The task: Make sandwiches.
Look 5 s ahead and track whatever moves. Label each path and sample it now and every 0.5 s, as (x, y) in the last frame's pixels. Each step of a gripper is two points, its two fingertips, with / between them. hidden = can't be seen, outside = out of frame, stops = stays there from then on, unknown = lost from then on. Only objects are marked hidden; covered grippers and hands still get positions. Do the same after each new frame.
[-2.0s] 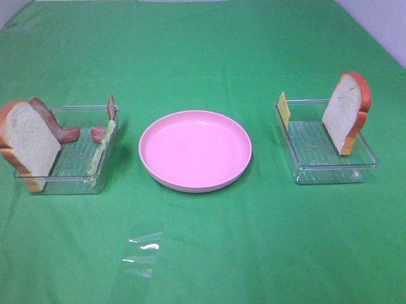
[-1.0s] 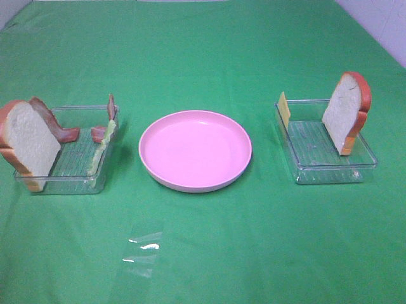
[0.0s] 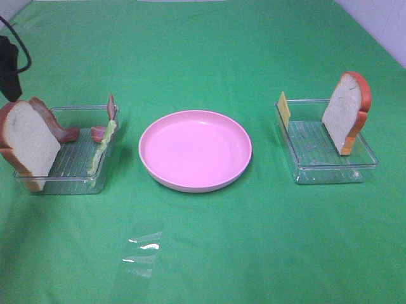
white bread slice: (29, 144) (29, 144) (29, 144) (29, 144) (29, 142) (28, 108) (66, 56) (134, 42) (162, 77) (191, 111) (208, 135)
black robot gripper: (0, 101)/(13, 101) (0, 139)/(40, 139) (4, 145)/(38, 146) (10, 144)/(29, 145) (8, 141)/(25, 143) (6, 108)/(22, 109) (43, 56)/(58, 53) (113, 41)/(126, 34) (143, 78)/(156, 71) (173, 115)/(187, 108) (189, 139)/(208, 130)

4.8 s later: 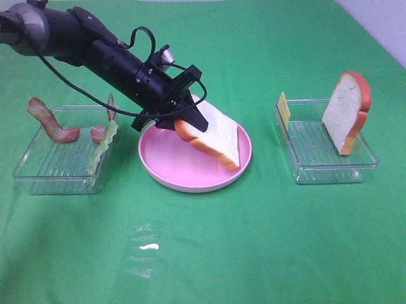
white bread slice: (208, 132) (207, 139) (202, 141) (196, 146) (193, 151) stops
black robot gripper: (192, 137)/(206, 130) (185, 141)/(212, 130) (176, 140)/(217, 122) (164, 129)/(212, 116) (150, 92)/(202, 92) (82, 93)/(143, 104) (69, 126)/(127, 138) (71, 137)/(121, 149) (78, 144)/(113, 153) (87, 149)/(105, 155) (93, 147)/(98, 150)

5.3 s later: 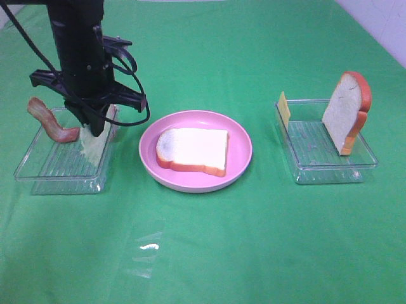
pale green lettuce leaf: (95, 135) (153, 93) (173, 111) (190, 133) (202, 149) stops
black robot gripper: (93, 134)/(97, 136) (151, 95)/(155, 93) (167, 111)/(171, 109) (181, 131)/(185, 129) (182, 139)/(197, 138) (149, 107)/(198, 112) (117, 68)/(174, 76) (102, 91)/(157, 97) (92, 109)/(145, 114) (95, 115)/(142, 118) (103, 115)/(131, 116)

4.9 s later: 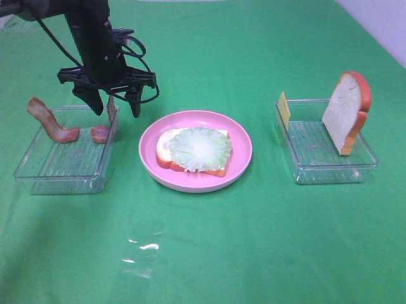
pink bacon strip: (106, 123) (107, 123) (108, 117) (150, 98) (191, 79) (228, 98) (226, 136) (203, 143) (199, 145) (193, 147) (193, 147)
black robot gripper: (99, 115)/(136, 117) (113, 115)/(120, 115) (112, 106)/(116, 106) (148, 87)/(153, 85) (185, 67)/(190, 64) (222, 87)/(227, 84) (213, 123)/(217, 120) (179, 129)/(183, 128) (174, 126)/(184, 126) (140, 106)/(194, 112) (68, 86)/(119, 90)

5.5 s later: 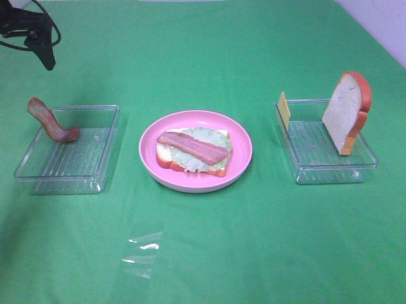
reddish-brown bacon strip: (51, 123) (51, 123) (51, 123) (51, 123) (53, 123) (56, 96) (117, 61) (175, 59) (197, 96) (217, 131) (201, 135)
black robot gripper: (0, 68)/(50, 70) (8, 102)/(65, 100) (13, 118)/(67, 117) (24, 119)/(56, 119) (36, 120)/(46, 119) (46, 91)/(50, 90) (108, 55)/(113, 52) (165, 54)/(170, 50) (186, 91)/(191, 88) (204, 126)/(209, 124) (184, 130)/(188, 128)

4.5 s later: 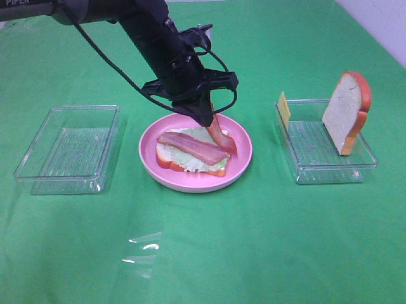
reddish-brown bacon strip: (218, 131) (202, 134) (191, 139) (188, 142) stops
black robot gripper: (206, 126)/(210, 124) (185, 129)/(190, 128) (158, 127)/(193, 132) (117, 103)/(172, 114) (50, 73)/(98, 83) (0, 71)/(16, 75) outside outside outside outside outside

